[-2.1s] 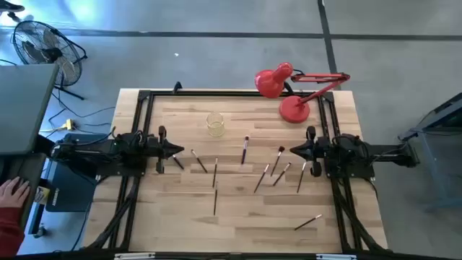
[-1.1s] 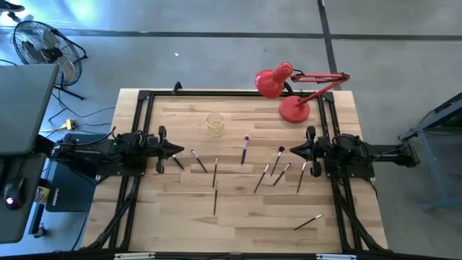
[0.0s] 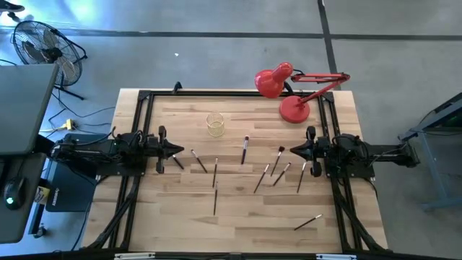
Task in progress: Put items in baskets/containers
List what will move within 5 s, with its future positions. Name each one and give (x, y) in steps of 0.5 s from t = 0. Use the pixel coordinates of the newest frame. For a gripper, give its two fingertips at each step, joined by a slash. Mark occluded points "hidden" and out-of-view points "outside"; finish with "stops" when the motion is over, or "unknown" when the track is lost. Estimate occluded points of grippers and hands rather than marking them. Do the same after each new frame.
robot's left gripper: (184, 149)/(184, 149) (184, 149)/(184, 149) (184, 148)/(184, 148) (189, 145)/(189, 145) (203, 143)/(203, 143) (212, 148)/(212, 148) (204, 147)/(204, 147) (194, 146)/(194, 146) (191, 149)/(191, 149) (190, 153)/(190, 153) (190, 153)/(190, 153)
robot's right gripper: (290, 150)/(290, 150) (290, 151)/(290, 150) (290, 151)/(290, 150) (290, 151)/(290, 150) (290, 150)/(290, 150) (290, 148)/(290, 148) (269, 146)/(269, 146) (240, 137)/(240, 137) (244, 138)/(245, 137) (244, 144)/(249, 143) (245, 148)/(250, 147)

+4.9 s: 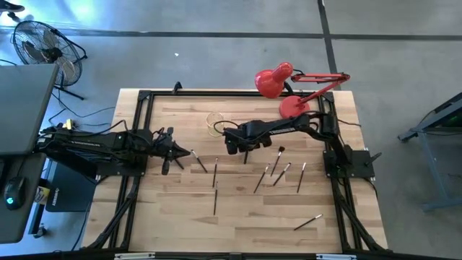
thick purple makeup brush: (246, 149) (249, 149) (257, 148) (238, 132) (215, 114) (214, 118) (215, 123) stops
robot's left gripper: (190, 153)/(190, 153) (190, 149)/(190, 149) (190, 145)/(190, 145) (190, 143)/(190, 143) (190, 143)/(190, 143) (189, 143)/(190, 143) (190, 142)/(190, 142) (200, 140)/(200, 140) (216, 156)/(216, 156) (222, 163)/(222, 163) (220, 161)/(223, 163)
robot's right gripper: (245, 148)/(250, 147) (248, 148)/(248, 147) (251, 147)/(252, 146) (236, 127)/(236, 125) (212, 110)/(213, 108) (213, 113)/(215, 109) (214, 117)/(215, 114) (245, 138)/(245, 138) (257, 146)/(257, 146) stops

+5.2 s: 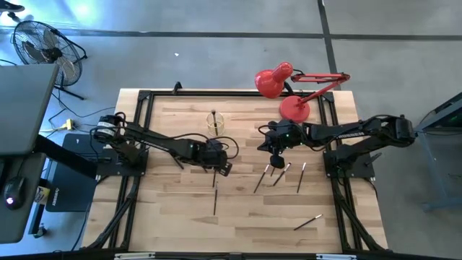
thin black makeup brush: (215, 173) (212, 172) (198, 168) (199, 168) (200, 168) (204, 168) (212, 167) (218, 166) (224, 164) (228, 163) (229, 163)
small-tipped black makeup brush: (199, 161) (195, 162) (186, 165) stops
robot's left gripper: (219, 161)/(222, 163) (216, 168)/(217, 169) (216, 170)/(218, 170) (211, 167)/(215, 169) (198, 167)/(201, 170) (196, 172)/(197, 173) (202, 172)/(202, 172) (211, 172)/(211, 172) (216, 169)/(216, 169) stops
robot's right gripper: (257, 149)/(257, 149) (256, 149)/(256, 149) (256, 149)/(256, 149) (256, 148)/(256, 148) (254, 146)/(254, 146) (252, 143)/(253, 142) (243, 163)/(242, 159) (243, 150)/(243, 146) (239, 161)/(238, 155) (237, 163)/(236, 158) (240, 162)/(240, 162)

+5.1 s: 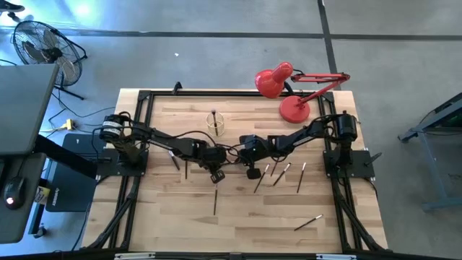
thin black makeup brush: (229, 162) (229, 162) (230, 162) (231, 161) (229, 160) (228, 159) (223, 156) (205, 133) (195, 112) (210, 109) (214, 122)
robot's left gripper: (220, 166)/(221, 168) (216, 164)/(218, 168) (222, 161)/(223, 164) (223, 166)/(224, 170) (222, 164)/(223, 167) (223, 167)/(223, 167) (221, 163)/(221, 164) (208, 140)/(208, 140) (201, 113)/(201, 113) (216, 113)/(216, 113) (217, 111)/(217, 113)
robot's right gripper: (240, 162)/(240, 162) (241, 160)/(241, 160) (239, 161)/(239, 161) (236, 160)/(236, 160) (235, 160)/(235, 160) (237, 159)/(237, 159) (249, 152)/(249, 152) (257, 153)/(257, 153) (245, 134)/(245, 134) (245, 130)/(245, 130) (245, 130)/(245, 130)

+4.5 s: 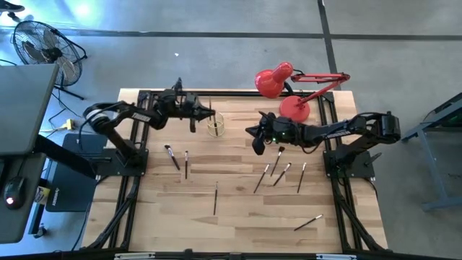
thin black makeup brush: (210, 109) (214, 122) (216, 127) hidden hidden (216, 127) stops
black and silver makeup brush: (282, 174) (282, 174) (282, 174) (282, 174) (282, 174) (282, 174) (282, 174) (282, 174) (282, 174) (280, 169) (276, 160)
robot's left gripper: (216, 113)/(216, 113) (217, 111)/(217, 113) (218, 100)/(218, 103) (226, 119)/(226, 119) (219, 142)/(219, 142) (212, 149)/(212, 149) (203, 150)/(203, 150) (203, 151)/(203, 151) (203, 152)/(203, 152) (204, 152)/(204, 152) (209, 148)/(209, 148)
robot's right gripper: (245, 130)/(245, 130) (245, 130)/(245, 130) (249, 134)/(249, 134) (269, 143)/(269, 143) (269, 141)/(269, 141) (277, 152)/(277, 152) (290, 164)/(290, 164) (288, 162)/(292, 163) (286, 163)/(290, 164) (286, 162)/(287, 162) (280, 149)/(281, 149)

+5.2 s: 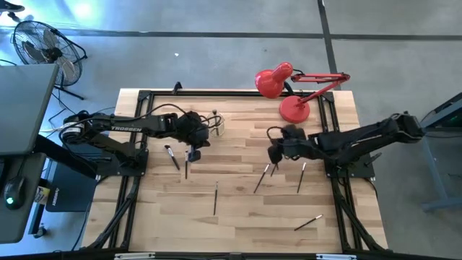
black and silver makeup brush: (275, 157) (246, 134) (219, 118) (214, 118) (215, 124) stops
robot's left gripper: (210, 145)/(210, 145) (209, 150)/(209, 150) (201, 153)/(201, 153) (197, 154)/(197, 154) (196, 154)/(196, 154) (197, 153)/(197, 153) (200, 142)/(200, 142) (187, 153)/(187, 153) (174, 158)/(175, 158) (166, 163)/(172, 162) (168, 159)/(174, 157)
robot's right gripper: (269, 141)/(269, 141) (243, 125)/(243, 125) (219, 110)/(219, 110) (210, 107)/(210, 107) (210, 111)/(211, 108) (213, 113)/(213, 110) (249, 129)/(250, 129) (260, 149)/(260, 149) (261, 155)/(261, 155) stops

